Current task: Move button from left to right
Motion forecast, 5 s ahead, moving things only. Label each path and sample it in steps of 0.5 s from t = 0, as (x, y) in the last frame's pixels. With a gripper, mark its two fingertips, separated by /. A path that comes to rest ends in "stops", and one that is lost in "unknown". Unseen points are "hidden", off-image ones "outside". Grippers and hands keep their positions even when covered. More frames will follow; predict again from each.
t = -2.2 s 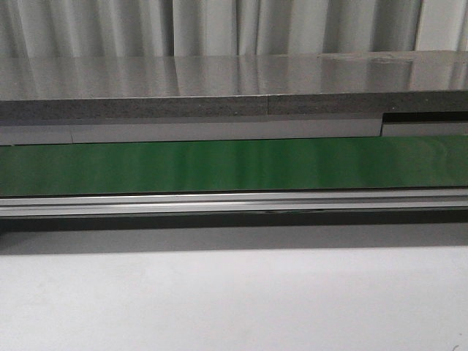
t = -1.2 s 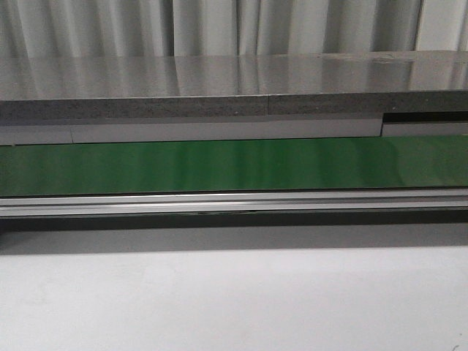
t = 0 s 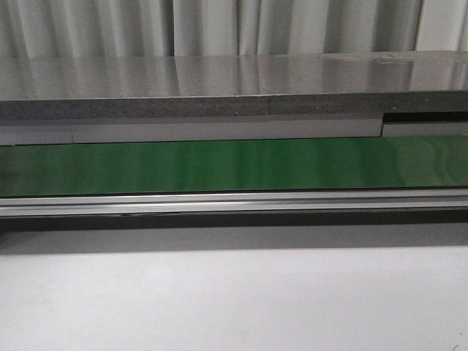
black push button with yellow cap: hidden hidden (1, 156) (12, 158) (37, 158) (66, 158) (98, 157) (128, 157) (157, 156) (186, 156) (217, 155)

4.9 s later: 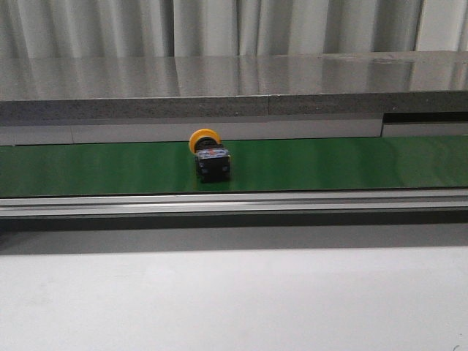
black push button with yellow cap: (211, 155) (241, 154) (272, 153) (302, 153) (332, 152) (360, 152) (387, 151) (388, 154) hidden hidden hidden
robot's right gripper: outside outside outside outside (392, 73)/(437, 77) (359, 130)/(399, 131) (361, 161)/(398, 159) (368, 165)/(396, 163) (409, 99)/(439, 99) outside outside

